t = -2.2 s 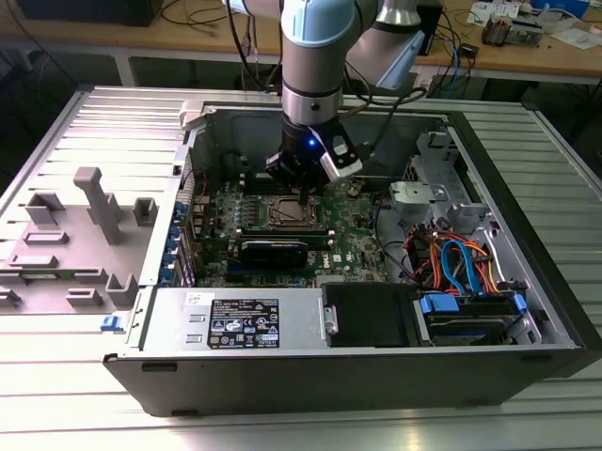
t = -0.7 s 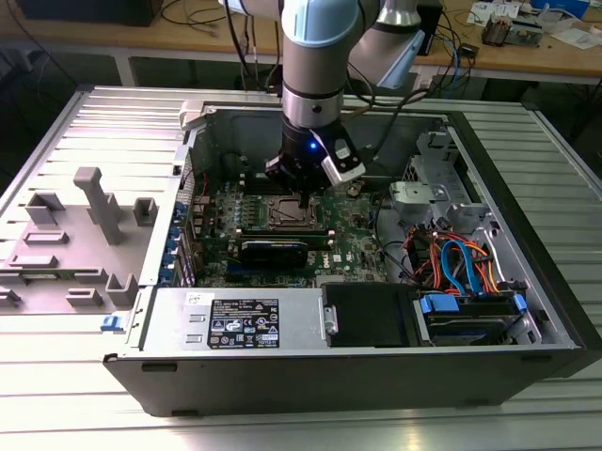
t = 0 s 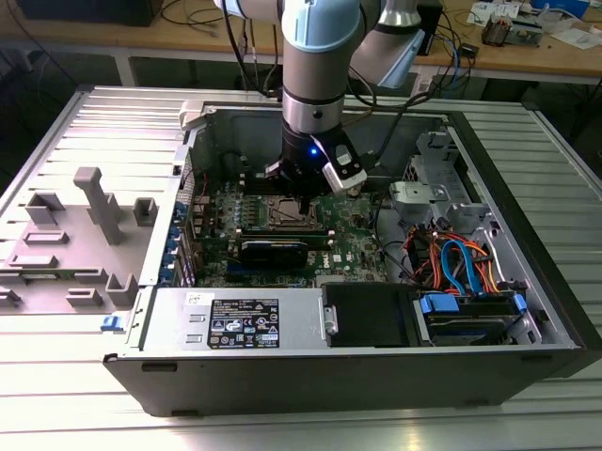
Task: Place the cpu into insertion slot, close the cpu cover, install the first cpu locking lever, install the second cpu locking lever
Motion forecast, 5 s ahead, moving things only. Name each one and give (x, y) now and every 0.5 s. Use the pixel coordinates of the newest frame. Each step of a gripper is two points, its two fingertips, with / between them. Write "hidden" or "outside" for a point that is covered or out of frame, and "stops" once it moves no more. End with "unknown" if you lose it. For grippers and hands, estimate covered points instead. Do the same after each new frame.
gripper: (303, 209)/(302, 209) (303, 206)/(303, 206) (303, 206)/(303, 206) (303, 211)/(303, 211) (304, 212)/(303, 212) (302, 215)/(302, 215) (298, 216)/(298, 216) (295, 217)/(295, 217) stops

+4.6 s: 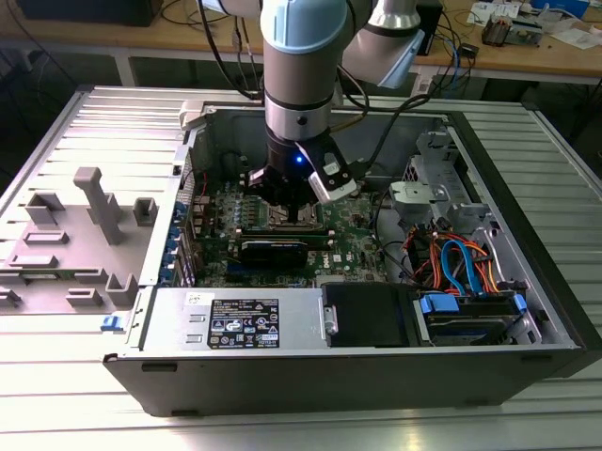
gripper: (291, 217)/(290, 217) (290, 217)/(290, 217) (290, 217)/(290, 217) (289, 217)/(289, 217) (288, 218)/(288, 218) (287, 217)/(286, 218) (285, 217)/(285, 217) (281, 218)/(281, 218) (280, 221)/(279, 221) stops

